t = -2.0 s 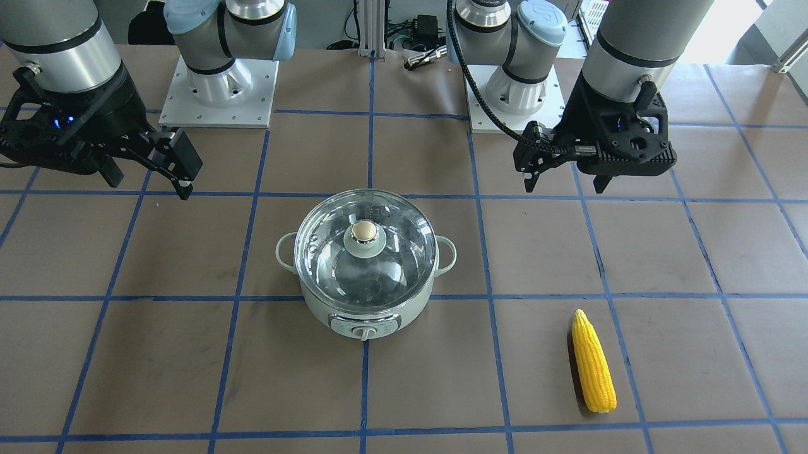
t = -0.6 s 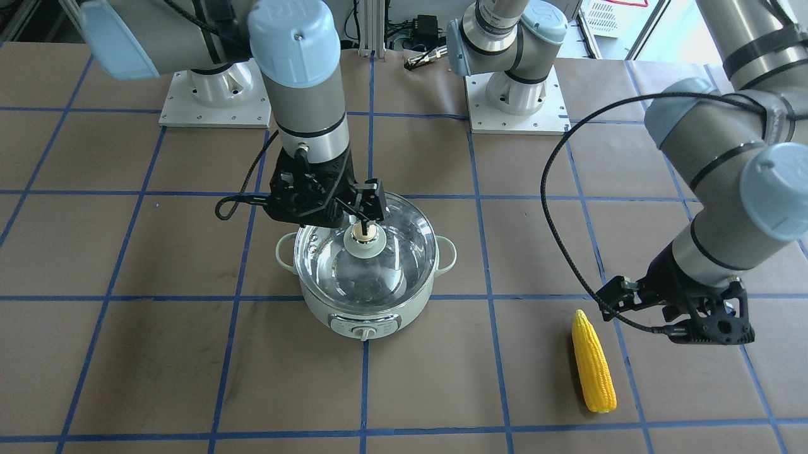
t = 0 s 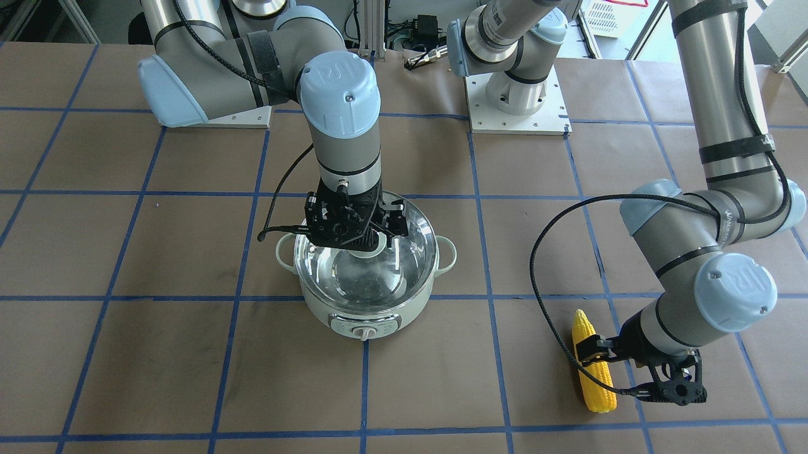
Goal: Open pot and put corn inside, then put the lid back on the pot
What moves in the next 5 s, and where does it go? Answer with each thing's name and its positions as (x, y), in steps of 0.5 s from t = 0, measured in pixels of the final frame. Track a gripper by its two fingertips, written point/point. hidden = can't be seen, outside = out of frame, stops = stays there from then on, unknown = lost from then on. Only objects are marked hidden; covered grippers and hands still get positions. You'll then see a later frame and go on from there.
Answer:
glass pot lid: (366, 247) (364, 247) (363, 247) (353, 244) (288, 218) (223, 191) (173, 171) (172, 170) (175, 170) (181, 172) (200, 180)
yellow corn cob: (593, 362) (599, 354) (604, 347) (600, 337) (525, 304) (450, 272) (390, 249) (381, 256) (374, 260) (371, 262) (369, 264)
robot's left gripper: (634, 362)/(585, 361) (620, 373)/(575, 373) (606, 376)/(582, 376) (616, 352)/(592, 354) (550, 322)/(531, 325) (445, 281)/(425, 283) (397, 259)/(377, 259) (388, 260)/(369, 260) (385, 262)/(359, 262) (402, 257)/(351, 255) (440, 261)/(382, 259)
robot's right gripper: (387, 245)/(334, 239) (383, 250)/(345, 247) (377, 251)/(351, 249) (371, 252)/(343, 250) (275, 252)/(245, 251) (181, 211)/(148, 212) (181, 162)/(148, 162) (181, 160)/(148, 159) (181, 160)/(148, 160) (182, 160)/(149, 160) (208, 169)/(176, 169)

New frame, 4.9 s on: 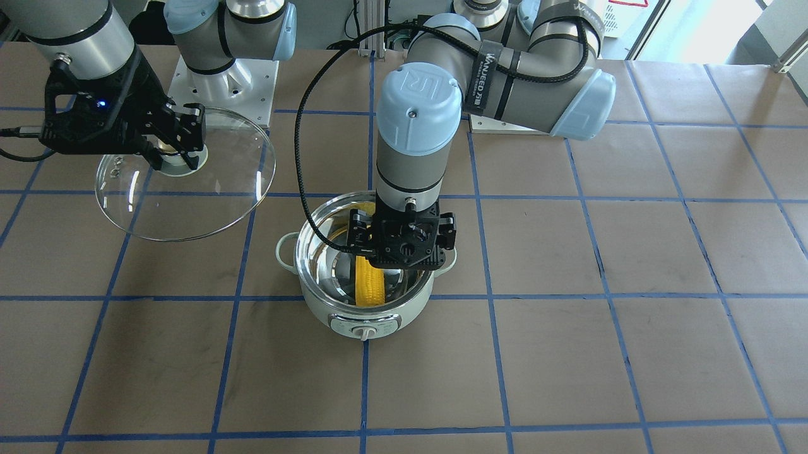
glass pot lid: (186, 174) (275, 209) (358, 241) (361, 244) stops
robot's left gripper: (429, 258)/(373, 256) (539, 260)/(475, 261) (594, 240)/(528, 241) (578, 218)/(515, 218) (559, 210)/(498, 208) stops
robot's right gripper: (196, 166)/(164, 166) (302, 198)/(272, 198) (372, 231)/(344, 232) (375, 241)/(349, 242) (379, 247)/(353, 248) (380, 247)/(354, 249) (380, 249)/(353, 251) (389, 247)/(341, 250) (383, 212)/(324, 216) (362, 178)/(300, 182) (283, 180)/(216, 183)

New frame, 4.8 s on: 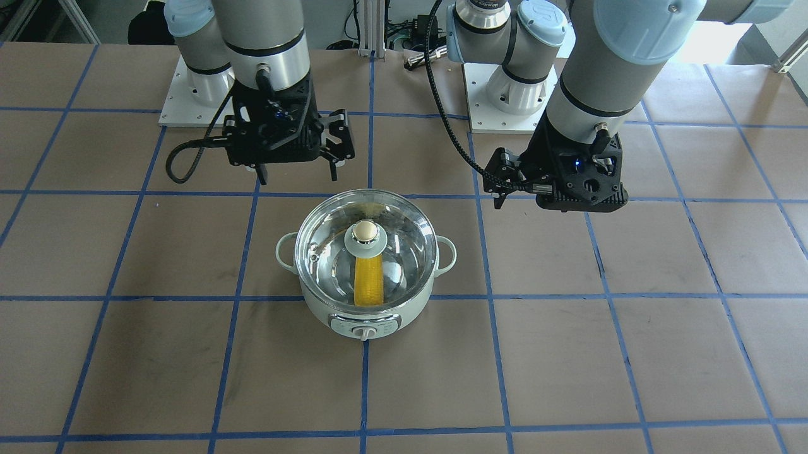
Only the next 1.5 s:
robot's right gripper: (330, 180)/(266, 183) (218, 173)/(148, 175) (205, 165)/(135, 167) (206, 165)/(137, 167)

